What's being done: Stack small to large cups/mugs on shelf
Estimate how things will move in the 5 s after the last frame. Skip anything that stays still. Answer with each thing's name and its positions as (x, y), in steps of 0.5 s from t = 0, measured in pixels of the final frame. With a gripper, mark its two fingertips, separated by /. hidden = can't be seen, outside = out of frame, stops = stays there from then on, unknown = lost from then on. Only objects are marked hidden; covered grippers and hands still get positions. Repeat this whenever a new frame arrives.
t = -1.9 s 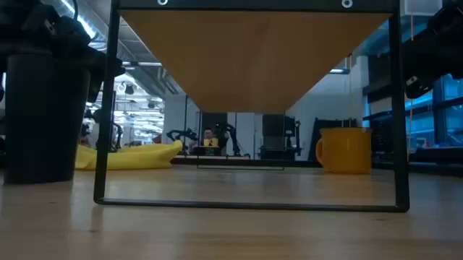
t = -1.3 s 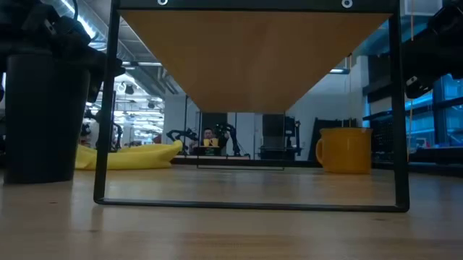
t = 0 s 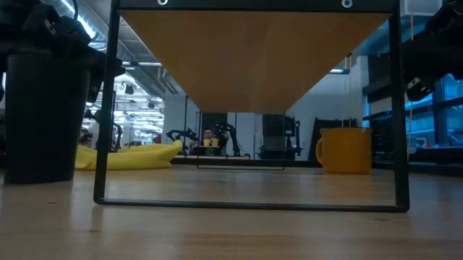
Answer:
robot's left gripper: (125, 70)/(122, 63) (125, 69)/(122, 63) (126, 70)/(124, 64) (126, 71)/(124, 64) (126, 71)/(124, 63) (126, 71)/(124, 63) (126, 70)/(124, 62) (127, 64)/(124, 56) (127, 55)/(124, 47) stops
robot's right gripper: (399, 50)/(389, 60) (392, 53)/(385, 62) (375, 58)/(374, 70) (374, 51)/(372, 62) (376, 26)/(373, 38) outside outside/(381, 0) outside outside outside/(448, 4) outside

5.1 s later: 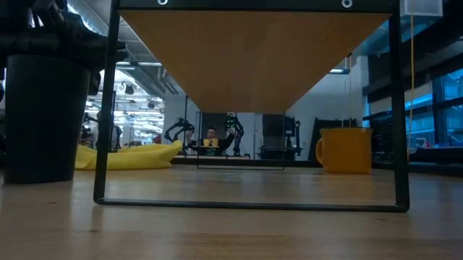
robot's left gripper: (128, 53)/(126, 46) (128, 48)/(125, 39) (127, 52)/(125, 44) (125, 40)/(122, 32) (123, 41)/(121, 34) (121, 53)/(119, 46) (120, 59)/(118, 53) stops

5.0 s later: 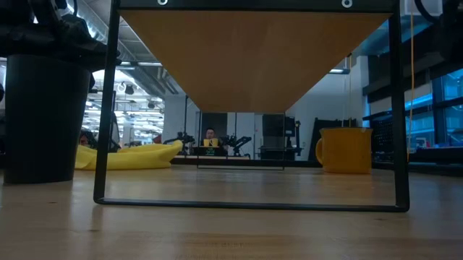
pale pink mug: hidden hidden hidden (432, 31) (372, 30) hidden hidden hidden hidden hidden hidden
robot's left gripper: (121, 61)/(120, 55) (121, 61)/(120, 55) (122, 62)/(121, 56) (122, 63)/(121, 57) (123, 63)/(121, 57) (123, 63)/(122, 57) (118, 80)/(118, 74) (118, 80)/(118, 74) (119, 81)/(119, 75) (109, 73)/(107, 67) (107, 71)/(104, 65)
robot's right gripper: outside outside outside (427, 31)/(426, 31) (308, 27)/(308, 28) (261, 59)/(261, 59) (255, 73)/(255, 74) (250, 71)/(250, 73) (269, 47)/(271, 47) (318, 84)/(325, 85) (357, 114)/(366, 114)

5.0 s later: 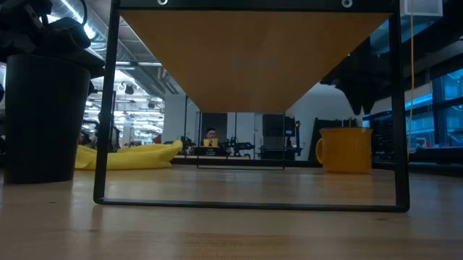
yellow mug: (344, 150) (343, 150) (337, 150) (335, 150) (333, 150) (334, 146) (347, 133) (345, 119) (342, 77) (340, 43) hidden
robot's left gripper: (107, 71)/(104, 65) (109, 73)/(106, 66) (107, 77)/(105, 70) (107, 80)/(104, 74) (109, 81)/(107, 75) (109, 81)/(108, 75) (111, 82)/(109, 76) stops
robot's right gripper: (357, 114)/(366, 114) (357, 130)/(368, 130) (352, 134)/(363, 133) (348, 138)/(354, 137) (350, 138)/(352, 138) (347, 123)/(348, 123) (351, 113)/(352, 113) (351, 105)/(351, 105) (366, 64)/(366, 65) (334, 24)/(334, 25) (286, 14)/(286, 15)

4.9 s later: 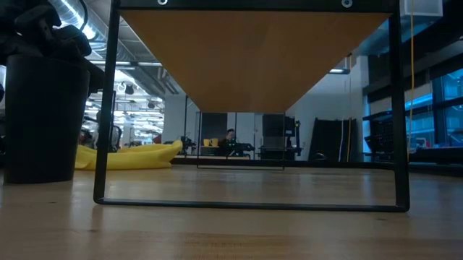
robot's left gripper: (111, 84)/(109, 79) (108, 87)/(107, 82) (107, 90)/(105, 85) (109, 92)/(107, 87) (109, 91)/(107, 87) (109, 92)/(107, 87) (109, 92)/(107, 87) (109, 91)/(107, 87) (100, 74)/(97, 68) (86, 16)/(85, 14) (59, 40)/(57, 37)
robot's right gripper: (300, 17)/(301, 19) (268, 18)/(268, 19) (249, 22)/(249, 23) (256, 24)/(256, 25) (259, 32)/(259, 34) (256, 36)/(257, 40) (240, 35)/(241, 40) (225, 2)/(226, 7) outside outside outside

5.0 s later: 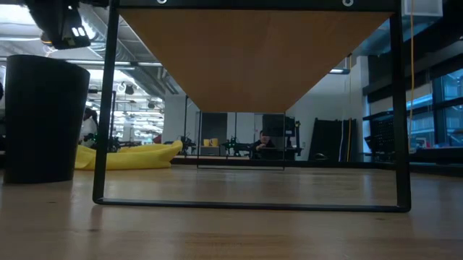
tall black cup: (45, 118) (45, 118) (45, 118) (45, 118) (47, 115) (75, 66) hidden hidden hidden hidden hidden
robot's left gripper: (59, 40)/(57, 37) (64, 60)/(59, 51) (60, 77)/(55, 70) (77, 92)/(73, 87) (75, 97)/(74, 97) (81, 79)/(81, 79) outside outside outside outside outside

